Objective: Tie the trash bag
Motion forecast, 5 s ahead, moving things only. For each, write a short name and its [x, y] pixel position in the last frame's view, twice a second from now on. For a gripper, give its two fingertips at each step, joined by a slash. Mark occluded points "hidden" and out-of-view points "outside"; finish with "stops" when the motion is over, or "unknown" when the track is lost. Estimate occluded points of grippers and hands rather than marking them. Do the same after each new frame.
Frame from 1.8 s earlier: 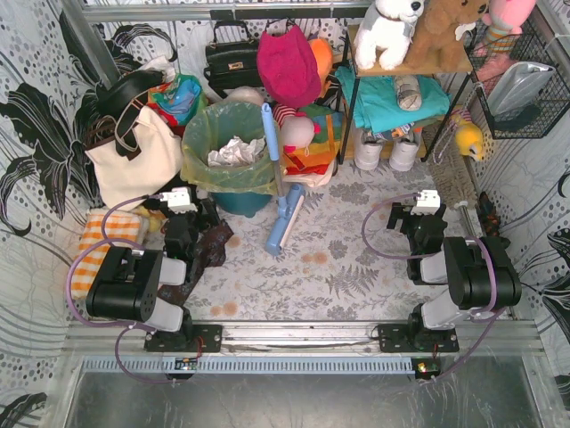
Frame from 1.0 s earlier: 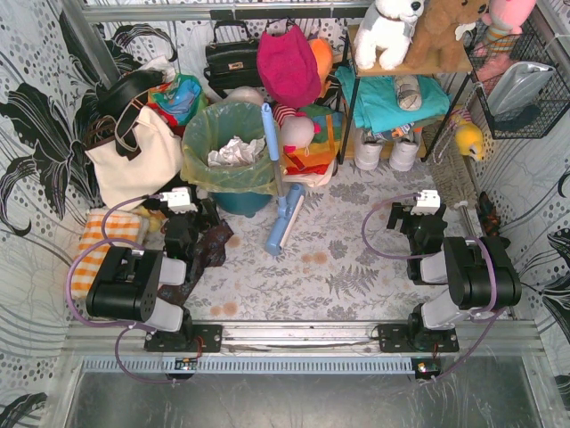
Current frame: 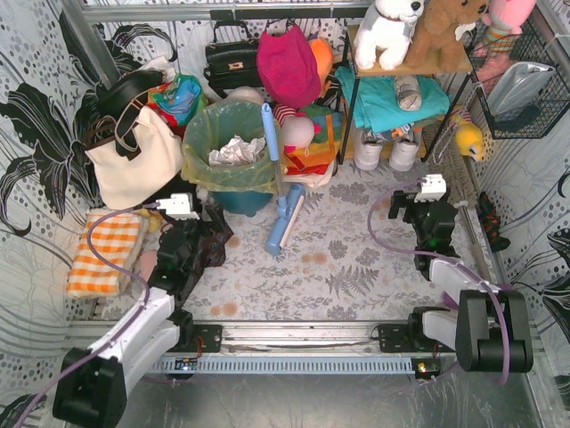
blue sponge mop: [281, 185] [281, 185] [281, 185] [281, 185] [281, 186] [280, 186] [276, 184] [343, 168] [405, 160] [411, 155] [412, 146]
robot's left gripper: [190, 203]/[220, 202] [192, 207]/[222, 207] [197, 198]/[227, 200] [191, 194]/[219, 192] [186, 200]/[214, 195] stops
robot's right gripper: [393, 194]/[423, 193] [379, 186]/[407, 183] [359, 194]/[377, 184] [332, 170]/[348, 154] [276, 139]/[286, 128] [258, 140]/[263, 134] [268, 133]/[273, 129] [333, 123]/[339, 120] [421, 106]/[429, 106] [433, 99]/[440, 99] [429, 89]/[436, 89]

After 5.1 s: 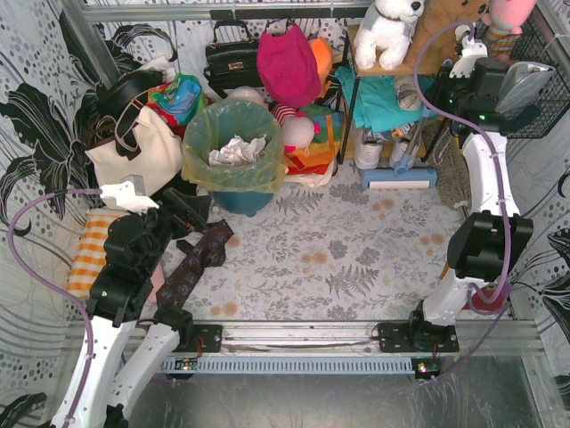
robot's left gripper: [183, 206]/[210, 197] [183, 205]/[210, 195] [186, 201]/[213, 190] [184, 202]/[212, 190] [185, 201]/[213, 190] [183, 198]/[211, 186] [180, 198]/[208, 186] [174, 201]/[203, 189] [167, 201]/[197, 188] [165, 142]/[201, 132] [167, 131]/[200, 125]
robot's right gripper: [429, 89]/[436, 88] [427, 83]/[448, 83] [426, 93]/[448, 97] [341, 141]/[359, 144] [307, 149]/[324, 153] [285, 138]/[302, 143] [273, 138]/[289, 143] [264, 140]/[278, 144] [267, 142]/[276, 145] stops

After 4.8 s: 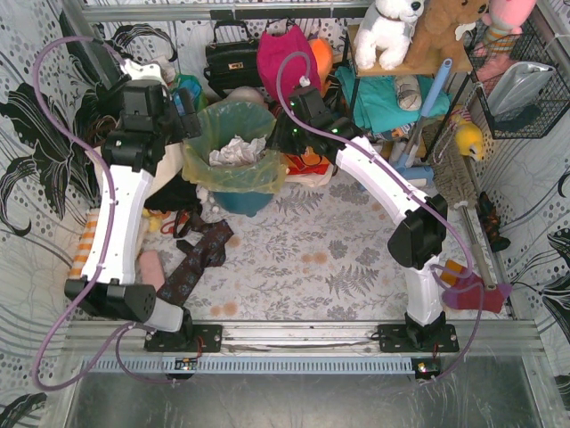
teal trash bin: [234, 160] [234, 160] [234, 160] [240, 161] [254, 164] [303, 193] [307, 221] [309, 237] [308, 235] stops
yellow trash bag with crumpled paper: [232, 148] [233, 148] [234, 148] [239, 151] [253, 160] [305, 195] [310, 224] [312, 238] [309, 235] [306, 231] [305, 228]
robot's left gripper: [157, 130]/[191, 122] [173, 137]/[199, 133] [180, 143]/[193, 141] [186, 145]/[189, 144] [209, 159]/[213, 159] [257, 205]/[260, 205] [260, 245]/[263, 245] [260, 254]/[268, 254] [258, 234]/[279, 236] [253, 224]/[277, 226] [241, 223]/[267, 225]
robot's right gripper: [268, 142]/[277, 145] [269, 141]/[276, 143] [270, 141]/[275, 142] [272, 141]/[275, 142] [296, 160]/[297, 160] [346, 189]/[348, 189] [352, 225]/[354, 225] [355, 231]/[356, 231] [342, 200]/[353, 203] [356, 187]/[381, 192] [373, 228]/[390, 234]

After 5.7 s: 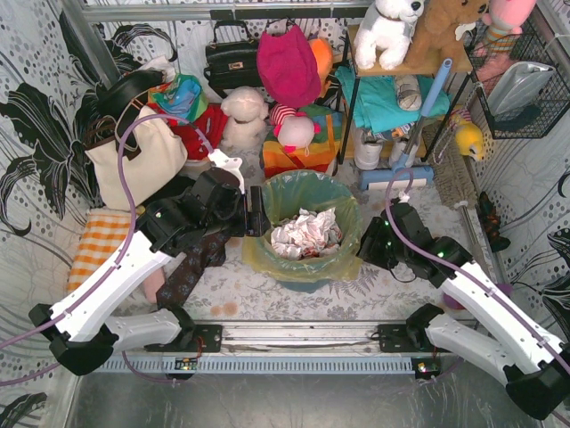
robot's left gripper: [244, 224]/[270, 226] [243, 227]/[270, 229] [239, 228]/[266, 229] [214, 227]/[242, 223] [224, 250]/[249, 243] [236, 255]/[258, 248] [250, 266]/[265, 262] [244, 269]/[256, 267] [227, 258]/[246, 253] [234, 254]/[251, 249] [243, 260]/[259, 255]
robot's right gripper: [352, 252]/[362, 257] [364, 260]/[377, 265] [359, 250]/[371, 255] [363, 258]/[363, 258] [361, 235]/[361, 235] [350, 219]/[350, 219] [354, 229]/[354, 229] [353, 232]/[353, 232] stops

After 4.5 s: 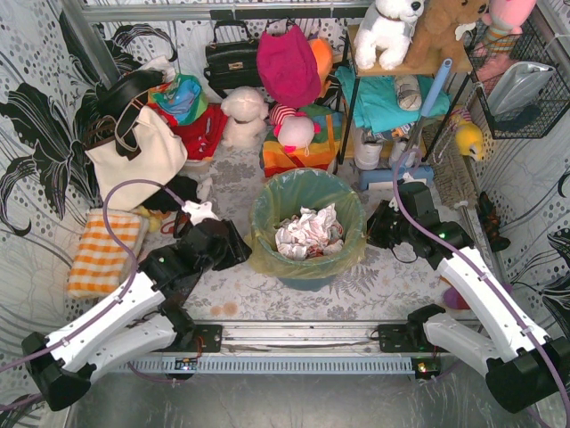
yellow trash bag with crumpled paper: [307, 226] [307, 226] [307, 226] [307, 226] [307, 226] [306, 226] [304, 227] [305, 228] [308, 225] [310, 214] [306, 211]
robot's left gripper: [234, 256]/[251, 250] [243, 259]/[259, 254] [241, 248]/[254, 244] [247, 242]/[259, 240] [249, 239]/[253, 238] [246, 233]/[246, 233] [240, 231]/[240, 231] [241, 221]/[241, 221] [252, 210]/[252, 210] [261, 191]/[261, 191] [256, 193]/[256, 193]
robot's right gripper: [353, 235]/[353, 235] [354, 234]/[354, 234] [354, 235]/[354, 235] [354, 237]/[354, 237] [355, 238]/[355, 238] [359, 237]/[359, 237] [363, 237]/[363, 237] [363, 223]/[363, 223] [356, 209]/[356, 209] [342, 190]/[342, 190] [339, 181]/[339, 181]

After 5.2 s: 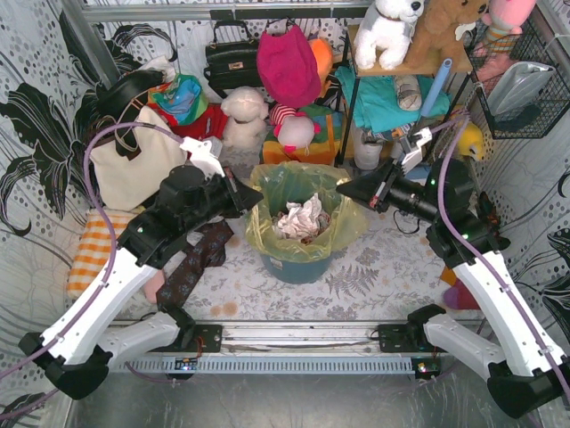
yellow trash bag with crumpled paper: [305, 212] [298, 213] [297, 213] [298, 210] [299, 201] [300, 188] [287, 190] [289, 188] [289, 200] [289, 198] [291, 194]
robot's left gripper: [261, 194]/[261, 194] [282, 197]/[282, 197] [276, 193]/[276, 193] [268, 182]/[268, 182] [262, 145]/[262, 145] [251, 109]/[251, 109] [180, 140]/[180, 140] [217, 114]/[217, 114] [236, 136]/[236, 136] [243, 110]/[243, 110] [250, 109]/[250, 109]
robot's right gripper: [336, 187]/[336, 187] [305, 218]/[305, 218] [293, 208]/[293, 208] [314, 185]/[314, 185] [330, 139]/[330, 139] [350, 108]/[350, 108] [372, 127]/[372, 127] [341, 102]/[341, 102] [328, 134]/[328, 134] [334, 98]/[334, 98] [319, 93]/[319, 93]

